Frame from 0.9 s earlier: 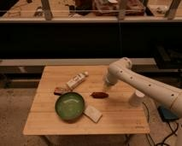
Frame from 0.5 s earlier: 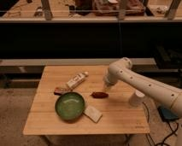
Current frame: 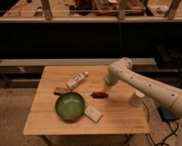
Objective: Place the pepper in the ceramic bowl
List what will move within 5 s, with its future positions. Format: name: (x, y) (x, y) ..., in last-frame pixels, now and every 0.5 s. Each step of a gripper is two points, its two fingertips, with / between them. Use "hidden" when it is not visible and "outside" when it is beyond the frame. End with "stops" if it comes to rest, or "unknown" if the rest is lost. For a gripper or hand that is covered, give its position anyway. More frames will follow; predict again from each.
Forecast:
robot's right gripper: (103, 90)/(103, 78) (102, 90)/(102, 79) (100, 92)/(99, 80) (99, 93)/(98, 82) (97, 94)/(96, 82) (97, 98)/(96, 86) (97, 100)/(96, 89) (98, 96)/(98, 86) (97, 96)/(96, 87) (96, 91)/(96, 90) (96, 91)/(96, 90)

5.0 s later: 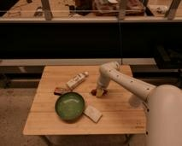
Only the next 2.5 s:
dark red pepper: (99, 92) (94, 90) (86, 94) (78, 99) (74, 104) (75, 104)
robot's right gripper: (96, 91)/(96, 90) (92, 89)/(92, 88) (82, 88)/(82, 87) (76, 99)/(75, 94) (74, 108)/(70, 97) (74, 109)/(70, 97)

